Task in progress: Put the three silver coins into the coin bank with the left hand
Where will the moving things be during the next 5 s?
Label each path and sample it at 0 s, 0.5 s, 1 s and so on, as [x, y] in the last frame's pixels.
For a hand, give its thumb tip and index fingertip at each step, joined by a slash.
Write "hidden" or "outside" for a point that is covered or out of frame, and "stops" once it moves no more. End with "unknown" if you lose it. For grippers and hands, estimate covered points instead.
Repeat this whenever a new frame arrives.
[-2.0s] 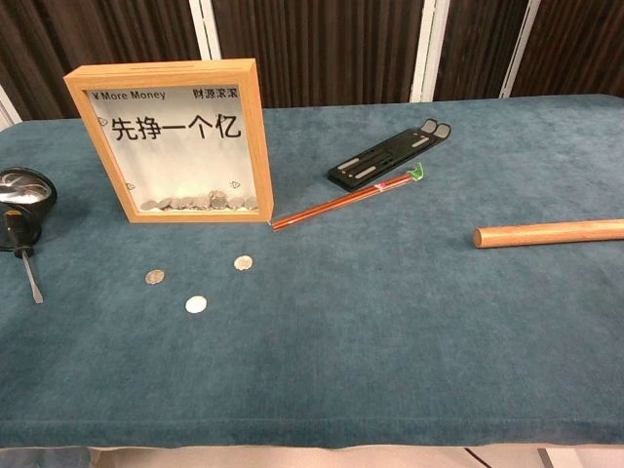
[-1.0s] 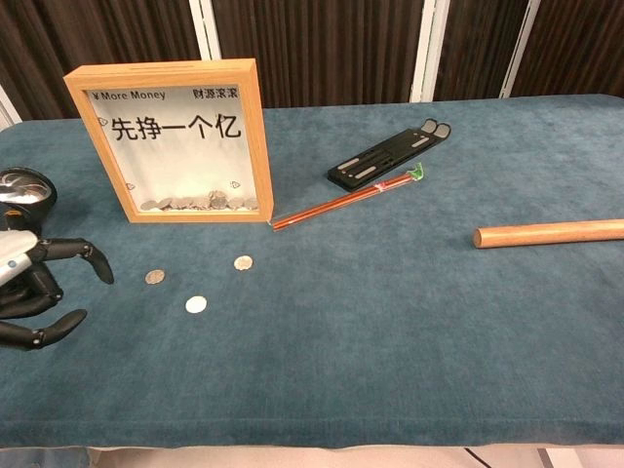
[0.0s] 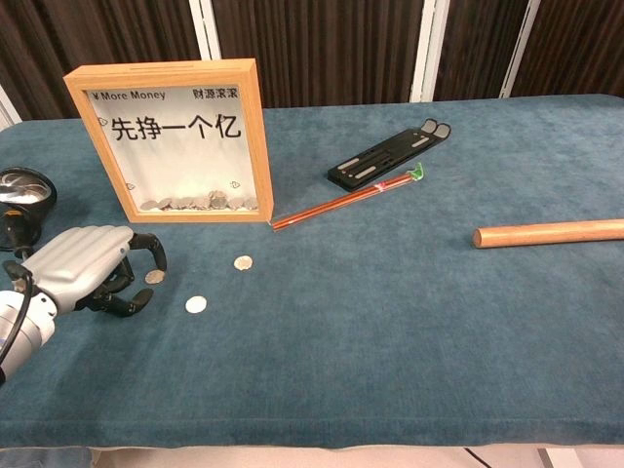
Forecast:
silver coin: [155, 277] [155, 277] [154, 274] [155, 273] [151, 274] [153, 263] [129, 164] [90, 4] [128, 28] [144, 54] [155, 62]
left robot hand: [150, 292]/[163, 269] [152, 292]/[163, 274] [149, 288]/[159, 272] [149, 284]/[159, 270] [151, 277]/[157, 270] [152, 265]/[156, 259] [126, 166]/[130, 161] [85, 5]/[88, 3] [127, 31]/[127, 21] [141, 57]/[144, 45] [152, 63]/[156, 52]

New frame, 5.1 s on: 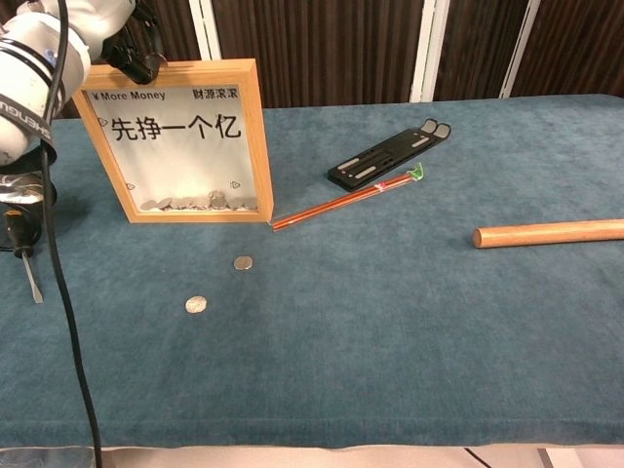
silver coin: [196, 304] [196, 304] [196, 304] [196, 304] [196, 304] [196, 304] [196, 303] [197, 301] [189, 305] [189, 300] [183, 266]
left robot hand: [154, 63]/[158, 53] [172, 53]/[184, 30] [189, 210]/[208, 188] [188, 311]/[205, 288] [190, 319]/[205, 299] [187, 319]/[202, 300] [186, 319]/[201, 301] [188, 317]/[203, 299] [185, 311]/[193, 302] [187, 303]/[192, 297] [181, 269]/[185, 261]

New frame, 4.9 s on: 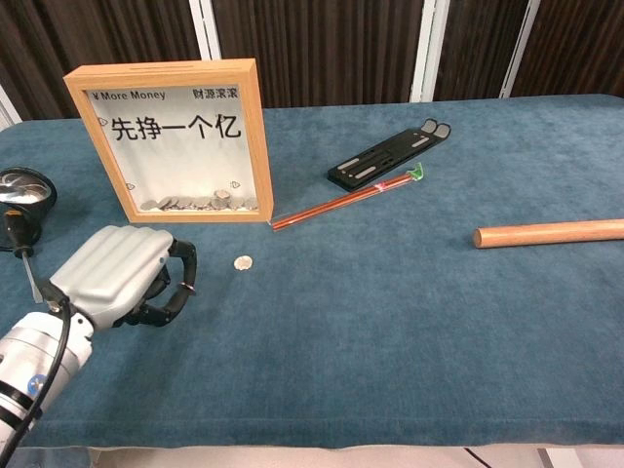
silver coin: [186, 289] [160, 122] [156, 17] [159, 46] [165, 57] [164, 58] [166, 61] hidden hidden hidden hidden
left robot hand: [184, 292]/[188, 284] [157, 125]/[162, 115] [154, 20]/[153, 10] [156, 48]/[159, 37] [163, 58]/[166, 48] [162, 58]/[165, 48] [166, 62]/[172, 48] [178, 67]/[197, 35] [135, 268]/[158, 240] [187, 284]/[201, 262] [214, 273]/[225, 254]

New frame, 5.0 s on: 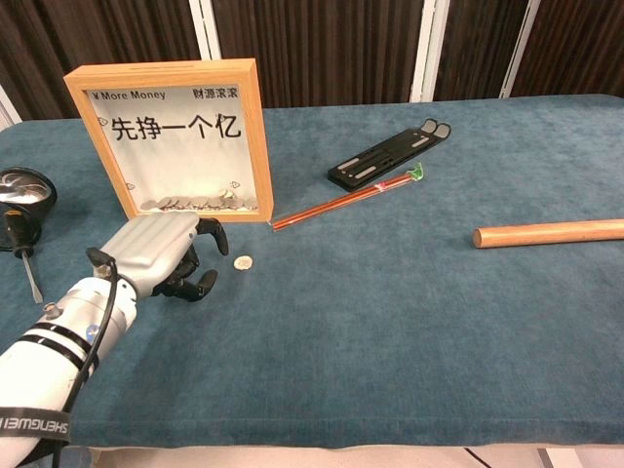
silver coin: [243, 262] [243, 262] [243, 262] [243, 262] [243, 262] [242, 260] [239, 262] [237, 259] [235, 245] [225, 174] [183, 76]
left robot hand: [214, 273]/[225, 254] [234, 273]/[246, 254] [234, 275]/[245, 259] [237, 276]/[247, 261] [239, 275]/[248, 261] [239, 272]/[247, 258] [237, 267]/[242, 258] [237, 263]/[240, 255] [235, 249]/[238, 241] [224, 178]/[228, 169] [181, 80]/[185, 68]

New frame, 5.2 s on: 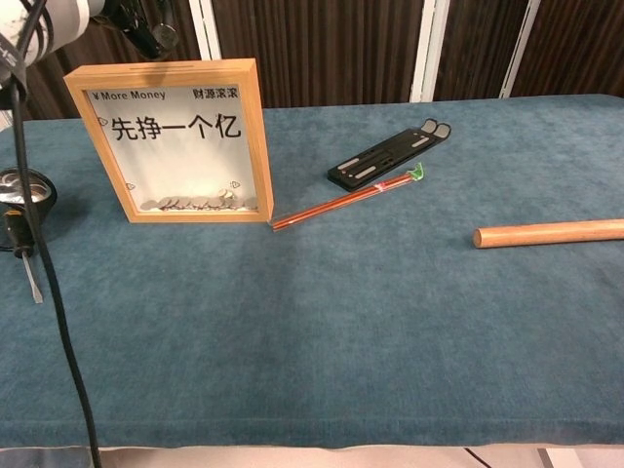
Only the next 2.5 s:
silver coin: [166, 37] [162, 45] [166, 56] [167, 56] [196, 170] [203, 201]
left robot hand: [164, 41]/[168, 28] [160, 47]/[164, 36] [165, 58]/[169, 46] [166, 58]/[170, 46] [168, 60]/[175, 50] [176, 29]/[187, 10]

